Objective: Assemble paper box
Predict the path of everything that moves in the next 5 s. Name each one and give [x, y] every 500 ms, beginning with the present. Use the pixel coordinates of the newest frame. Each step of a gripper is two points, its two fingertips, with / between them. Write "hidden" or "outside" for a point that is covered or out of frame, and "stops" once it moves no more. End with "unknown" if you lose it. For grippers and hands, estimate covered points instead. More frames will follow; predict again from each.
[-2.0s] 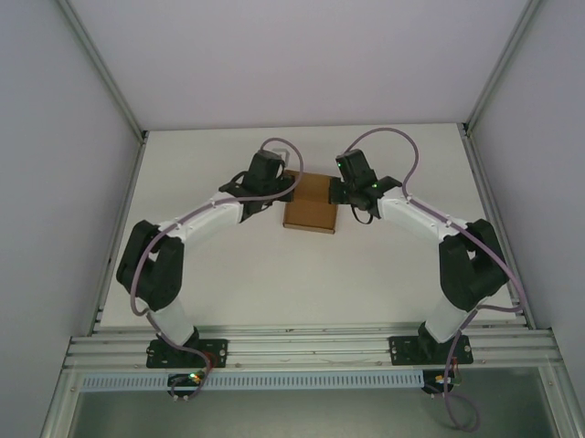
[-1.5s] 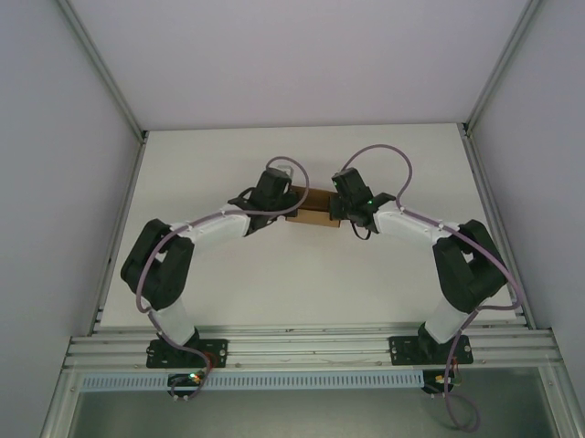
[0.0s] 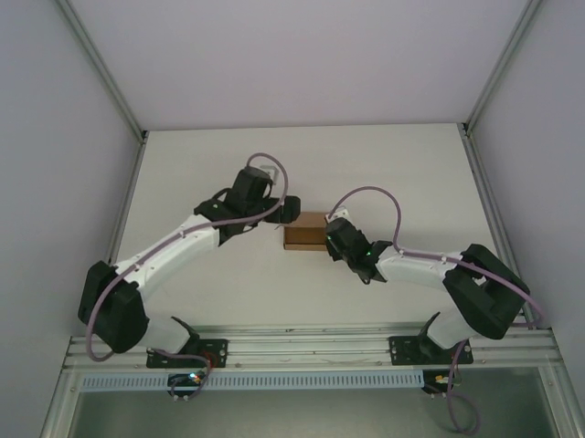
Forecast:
brown cardboard box: [310, 231] [310, 231] [307, 233] [302, 229] [299, 226] [305, 220] [320, 216] [325, 220] [326, 221] [324, 225] [317, 233]
robot's left gripper: [264, 201]/[296, 203] [275, 214]/[297, 211] [286, 224]/[293, 222] [281, 223]/[284, 221] [279, 223]/[282, 221] [268, 205]/[289, 204] [285, 204]/[304, 235] [296, 214]/[307, 246] [305, 216]/[311, 236] [304, 219]/[308, 231] [296, 230]/[297, 242]
robot's right gripper: [332, 234]/[342, 230] [325, 248]/[355, 234] [337, 234]/[366, 229] [321, 221]/[347, 225] [303, 219]/[318, 226] [309, 210]/[315, 214] [329, 205]/[334, 214] [331, 208]/[335, 220] [331, 211]/[336, 223] [332, 198]/[344, 223] [349, 193]/[375, 188]

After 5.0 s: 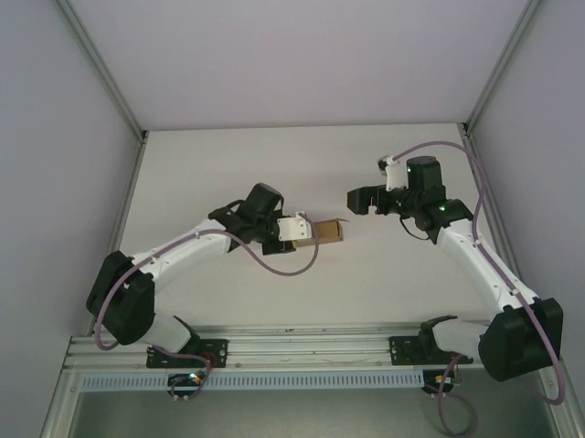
brown cardboard box: [317, 233] [307, 241] [307, 240] [306, 239] [306, 237] stops
robot's left gripper: [296, 231]/[297, 243] [292, 238]/[293, 249] [293, 238]/[294, 248] [291, 237]/[293, 247] [292, 235]/[294, 245] [292, 232]/[295, 244] [293, 212]/[303, 243] [265, 219]/[281, 232] [270, 220]/[281, 227] [268, 219]/[282, 229] [273, 229]/[282, 235]
robot's right gripper: [349, 194]/[375, 188] [329, 229]/[342, 211] [333, 225]/[338, 219] [333, 219]/[333, 219] [331, 216]/[331, 216] [334, 221]/[334, 221] stops

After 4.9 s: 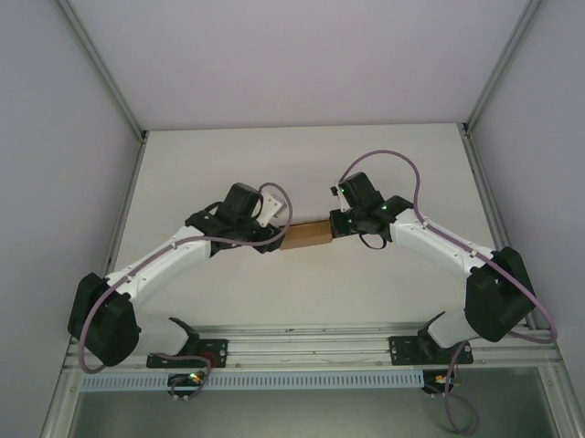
robot's left gripper: [272, 228]/[283, 236] [280, 229]/[280, 229] [280, 229]/[280, 229] [281, 227]/[281, 227] [280, 237]/[280, 237] [283, 237]/[283, 237] [282, 236]/[285, 236] [273, 225]/[285, 226] [285, 230]/[288, 229] [282, 226]/[292, 225] [270, 206]/[298, 208]
robot's right gripper: [332, 221]/[332, 221] [333, 222]/[333, 222] [332, 222]/[332, 222] [332, 224]/[332, 224] [332, 223]/[332, 223] [319, 225]/[339, 216] [327, 217]/[342, 214] [326, 219]/[340, 217] [332, 215]/[337, 215] [333, 214]/[341, 214] [318, 200]/[346, 194]

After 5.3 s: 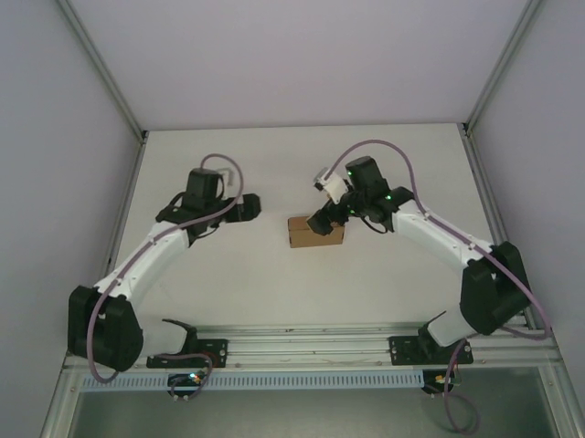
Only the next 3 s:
brown cardboard box: [316, 231] [316, 231] [320, 217] [324, 217] [323, 221] stops
robot's left gripper: [227, 206]/[257, 202] [204, 231]/[234, 222] [202, 230]/[232, 221] [198, 232]/[228, 223] [196, 233]/[226, 225] [176, 220]/[210, 216] [171, 214]/[204, 211]
robot's right gripper: [308, 217]/[327, 193] [312, 242]/[315, 214] [319, 223]/[320, 210] [322, 215]/[322, 203] [319, 240]/[322, 208] [363, 205]/[394, 184] [391, 207]/[422, 206]

